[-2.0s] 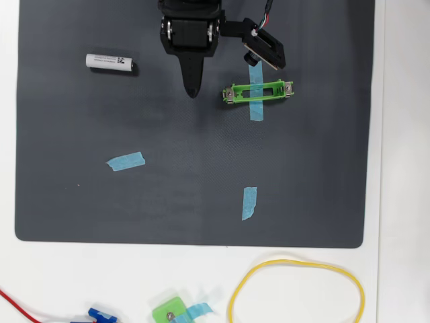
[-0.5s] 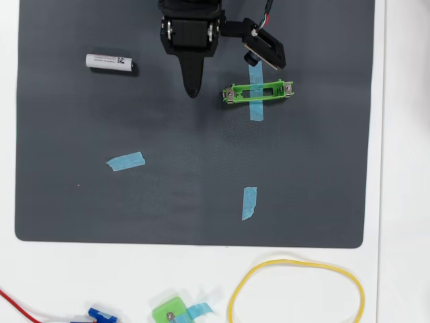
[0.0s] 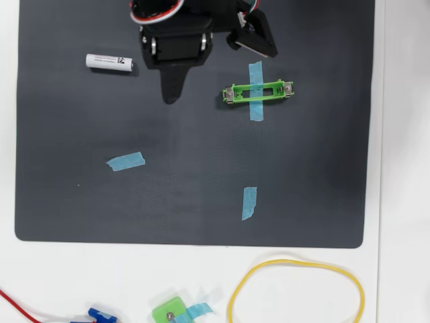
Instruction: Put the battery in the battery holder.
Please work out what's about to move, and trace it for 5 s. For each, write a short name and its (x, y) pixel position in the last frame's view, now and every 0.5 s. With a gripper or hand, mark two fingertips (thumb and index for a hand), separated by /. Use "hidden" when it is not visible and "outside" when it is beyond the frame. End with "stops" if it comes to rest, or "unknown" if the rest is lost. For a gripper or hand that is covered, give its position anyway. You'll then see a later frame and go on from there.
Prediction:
white cylindrical battery: (110, 63) hidden hidden (110, 63) (111, 64) (113, 66) (200, 71) (249, 73) (269, 75) (279, 83) (273, 92)
human hand: outside outside (422, 52)/(428, 91) (419, 42)/(428, 83) outside outside outside outside outside outside outside
gripper: (175, 71)/(176, 90) (139, 41)/(137, 66) (145, 40)/(144, 64) (146, 31)/(144, 63) (162, 14)/(161, 20) (151, 39)/(151, 45) (218, 44)/(218, 50) (263, 61)/(264, 66) (278, 66)/(279, 71) (281, 68)/(282, 74) (277, 84)/(277, 89)

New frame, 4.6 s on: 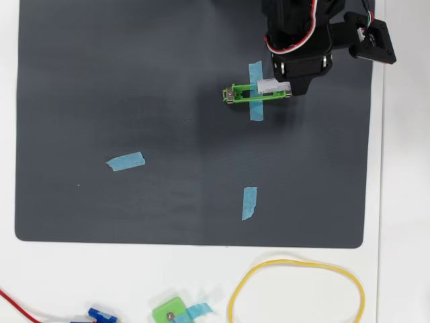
white cylindrical battery: (281, 84) (271, 94) (261, 100) (258, 94) (261, 90) (264, 88) (264, 88) (263, 89) (262, 89) (260, 91) (259, 92)
gripper: (284, 72)/(284, 77) (270, 89)/(270, 94) (265, 83)/(265, 89) (263, 82)/(263, 87) (268, 73)/(268, 78) (268, 73)/(269, 78) (268, 73)/(268, 78) (264, 73)/(264, 78) (265, 75)/(265, 80) (264, 75)/(270, 110) (273, 81)/(273, 81)

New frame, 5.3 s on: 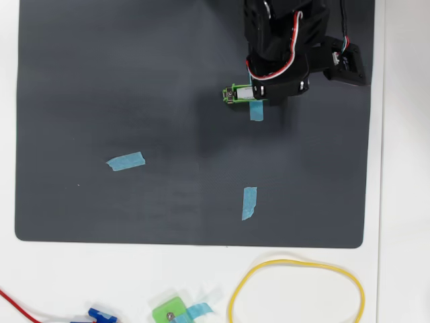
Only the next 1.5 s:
gripper: (264, 84)/(264, 84) (269, 67)/(269, 67) (223, 109)/(223, 109) (207, 95)/(207, 95)

